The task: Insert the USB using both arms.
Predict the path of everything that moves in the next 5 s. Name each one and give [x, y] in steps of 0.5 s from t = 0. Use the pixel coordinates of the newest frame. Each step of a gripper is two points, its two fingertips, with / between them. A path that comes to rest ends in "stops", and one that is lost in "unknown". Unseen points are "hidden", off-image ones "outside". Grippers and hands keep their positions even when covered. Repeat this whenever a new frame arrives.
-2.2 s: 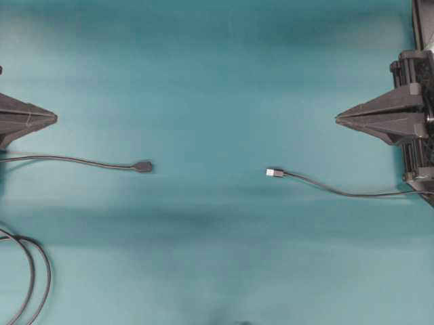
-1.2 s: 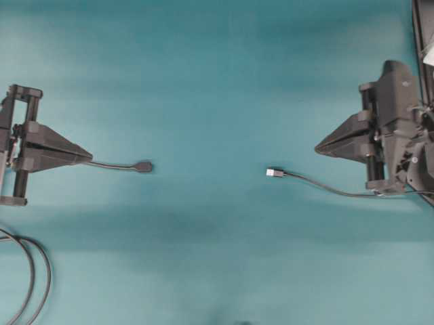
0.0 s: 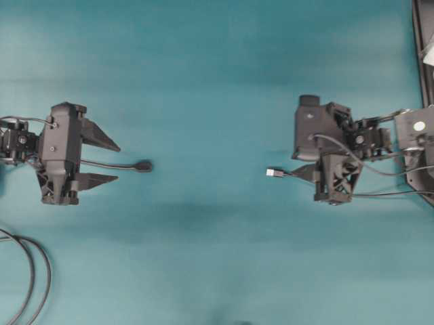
black female USB connector: [142, 167] [142, 167] [142, 167] [142, 167] [142, 167] [142, 167] [142, 166] [142, 165] [141, 171] [138, 181] [139, 170]
robot's left gripper: [126, 144]/[121, 181] [126, 145]/[121, 181] [126, 145]/[121, 181] [126, 145]/[121, 181] [126, 147]/[121, 182] [143, 153]/[137, 186] [149, 149]/[145, 176] [150, 154]/[146, 179] [147, 162]/[144, 180] [143, 176]/[142, 188] [144, 167]/[147, 178]
robot's right gripper: [292, 176]/[293, 152] [281, 181]/[282, 157] [278, 187]/[279, 163] [280, 186]/[281, 164] [281, 180]/[283, 169] [280, 181]/[281, 169] [279, 182]/[280, 170] [278, 182]/[279, 171] [279, 182]/[281, 171] [287, 169]/[287, 157] [299, 150]/[299, 137]

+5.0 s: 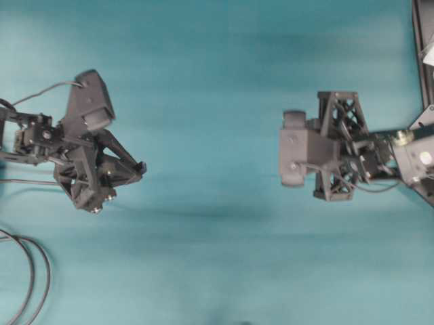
black female USB connector: [139, 170] [116, 154] [104, 141] [141, 144] [173, 157] [191, 165] [202, 164] [208, 163] stops
silver-tipped male USB plug: hidden hidden [301, 109] [298, 110] [285, 119] [271, 124] [258, 129] [248, 135] [236, 144] [231, 148] [227, 152]
robot's left gripper: [144, 167]/[147, 178] [135, 154]/[139, 162] [111, 140]/[114, 146] [152, 151]/[152, 151] [188, 164]/[187, 163] [208, 166]/[208, 166] [218, 171]/[218, 170] [223, 169]/[225, 169] stops
robot's right gripper: [299, 150]/[299, 137] [302, 127]/[304, 115] [304, 119]/[308, 108] [302, 116]/[305, 106] [291, 131]/[290, 123] [281, 128]/[280, 120] [263, 136]/[261, 129] [254, 143]/[252, 136] [244, 148]/[240, 142] [238, 155]/[235, 148] [236, 157]/[232, 150]

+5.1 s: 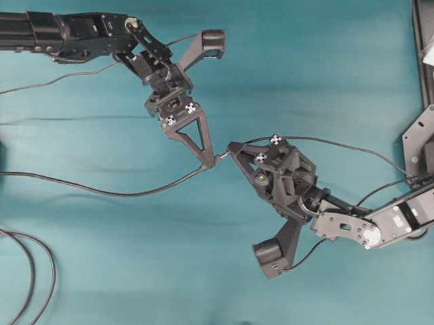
black female USB connector: [211, 162] [214, 164] [216, 165] [216, 164] [218, 163] [215, 164] [208, 167] [202, 170] [205, 170] [206, 173] [207, 174]
silver-tipped male USB plug: [227, 153] [228, 156] [227, 157] [227, 156] [228, 155] [226, 158] [220, 163] [214, 169] [218, 169] [219, 172] [219, 173]
robot's left gripper: [226, 168]/[228, 168] [230, 168]/[232, 169] [234, 166]/[236, 167] [237, 165]/[239, 166] [237, 166]/[240, 166] [236, 171]/[239, 172] [214, 165]/[216, 172] [216, 172]/[217, 183] [221, 172]/[222, 182] [223, 160]/[223, 194] [197, 130]/[197, 171]
robot's right gripper: [235, 157]/[232, 151] [233, 162]/[230, 155] [231, 166]/[227, 160] [227, 169]/[223, 163] [232, 171]/[228, 159] [238, 174]/[236, 150] [253, 210]/[265, 171] [262, 202]/[283, 160] [265, 199]/[287, 157] [271, 192]/[294, 150] [279, 164]/[299, 122]

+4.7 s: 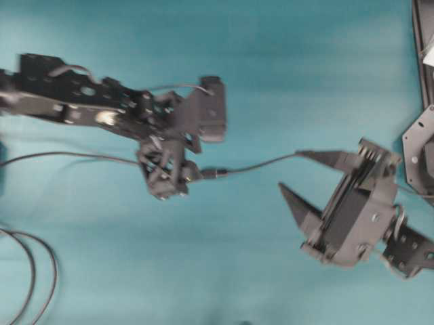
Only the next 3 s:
robot's left gripper: [211, 155]/[211, 191] [180, 128]/[178, 170] [106, 87]/[105, 135] [74, 98]/[71, 147] [63, 102]/[59, 151] [58, 95]/[57, 143] [65, 111]/[61, 156]
robot's right gripper: [278, 186]/[301, 144] [277, 150]/[294, 108] [296, 101]/[309, 61] [310, 116]/[316, 74] [358, 123]/[364, 82] [354, 136]/[357, 94] [353, 146]/[355, 106]

